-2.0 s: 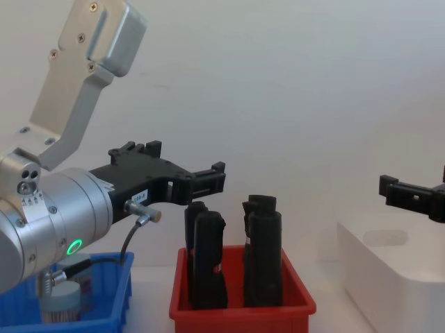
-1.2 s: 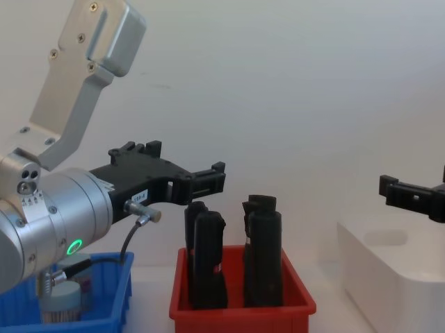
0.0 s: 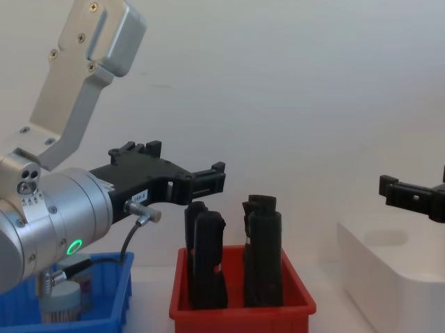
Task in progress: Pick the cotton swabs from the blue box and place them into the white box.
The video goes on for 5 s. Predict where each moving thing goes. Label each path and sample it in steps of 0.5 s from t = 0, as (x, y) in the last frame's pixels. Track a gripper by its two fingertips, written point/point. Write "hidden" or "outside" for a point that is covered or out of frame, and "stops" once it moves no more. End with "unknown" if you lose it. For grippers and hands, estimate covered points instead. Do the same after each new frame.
clear swab jar with blue lid: (61, 311) (61, 311) (61, 311) (61, 311) (61, 311) (61, 311) (61, 311) (61, 311) (61, 311) (61, 309) (63, 299)
left gripper: (155, 149)/(219, 171) (136, 163)/(198, 182) (118, 177)/(177, 192) (95, 194)/(153, 206) (58, 224)/(118, 234) (37, 249)/(96, 257) (28, 263)/(87, 270) (27, 273)/(87, 279) (35, 281)/(86, 286) (50, 285)/(82, 288) (51, 274)/(83, 277)

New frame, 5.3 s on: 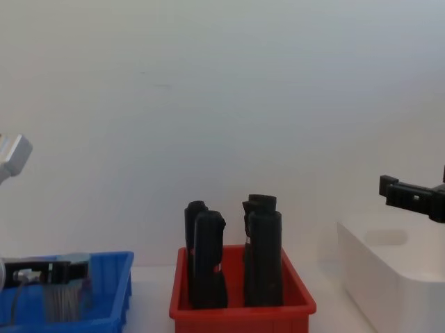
clear swab jar with blue lid: (63, 293) (88, 245) (127, 205) (167, 181) (198, 168) (212, 164) (215, 162) stops
left gripper: (52, 268)/(83, 270) (76, 218)/(108, 220) (115, 175)/(147, 179) (156, 148)/(187, 152) (188, 132)/(219, 137) (202, 127)/(232, 131) (205, 126)/(235, 130) stops
right gripper: (385, 185)/(444, 173) (385, 185)/(444, 173) (385, 185)/(444, 173) (385, 185)/(444, 173) (384, 185)/(444, 173) (378, 187)/(440, 174) (354, 191)/(411, 174) (322, 189)/(373, 171) (289, 183)/(334, 166) (257, 181)/(299, 164) (229, 185)/(267, 167)

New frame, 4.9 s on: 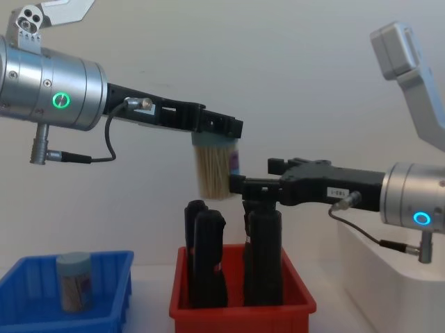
clear swab jar with blue lid: (216, 162) (216, 162) (220, 162) (223, 161) (224, 161) (249, 159) (292, 154) (365, 147) (431, 155) (444, 197) (444, 248)
left gripper: (207, 126)/(237, 129) (207, 126)/(237, 129) (207, 126)/(239, 129) (208, 126)/(241, 130) (194, 122)/(243, 129) (188, 120)/(244, 129) stops
right gripper: (234, 184)/(273, 166) (211, 187)/(247, 170) (205, 185)/(237, 170) (199, 182)/(227, 171) (199, 182)/(227, 171) (224, 180)/(253, 169) (266, 176)/(297, 166) (335, 167)/(372, 159) (404, 171)/(433, 164) (416, 179)/(444, 172) (414, 187)/(444, 180)

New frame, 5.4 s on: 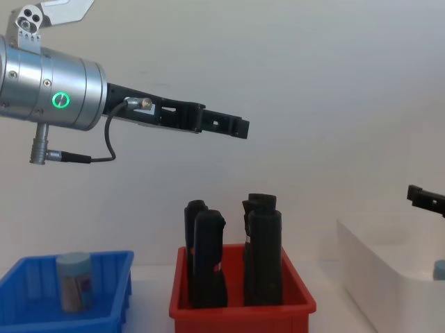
left gripper: (188, 120)/(244, 129) (188, 120)/(244, 129) (188, 120)/(244, 129) (187, 121)/(244, 130) (186, 123)/(243, 134) (177, 139)/(234, 155) (167, 146)/(226, 167) (158, 149)/(221, 171) stops
right gripper: (412, 194)/(444, 187) (416, 166)/(444, 161) (421, 136)/(444, 131) (423, 125)/(444, 119) (421, 125)/(444, 119) (398, 161)/(444, 152) (385, 184)/(444, 172) stops

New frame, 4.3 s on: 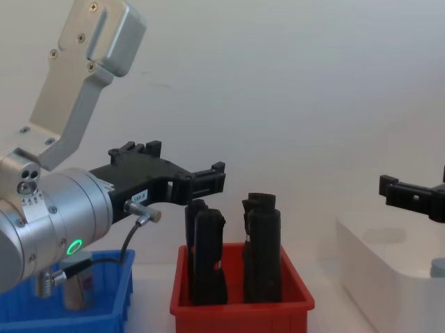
black garbage bag roll: (264, 259) (264, 259) (264, 259) (264, 259) (264, 259) (264, 259) (264, 259) (264, 260) (262, 260) (261, 247) (268, 210)
right gripper: (385, 185)/(444, 173) (385, 185)/(444, 173) (376, 186)/(436, 174) (360, 190)/(417, 178) (323, 206)/(372, 193) (289, 219)/(333, 205) (263, 229)/(305, 215) (250, 232)/(289, 218) (247, 231)/(275, 220) (249, 218)/(272, 209) (264, 182)/(285, 173)

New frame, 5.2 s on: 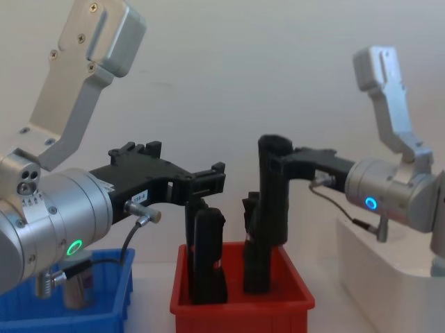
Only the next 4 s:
black garbage bag roll: (273, 191) (302, 147) (354, 144) (375, 170) (387, 202) (402, 229) (412, 261) (410, 266) (407, 266)
right gripper: (273, 164)/(293, 155) (305, 116)/(325, 110) (353, 107)/(375, 102) (373, 133)/(396, 128) (384, 165)/(407, 160) (397, 194)/(419, 189) (395, 194)/(430, 191) (391, 187)/(444, 185) (392, 184)/(444, 181)

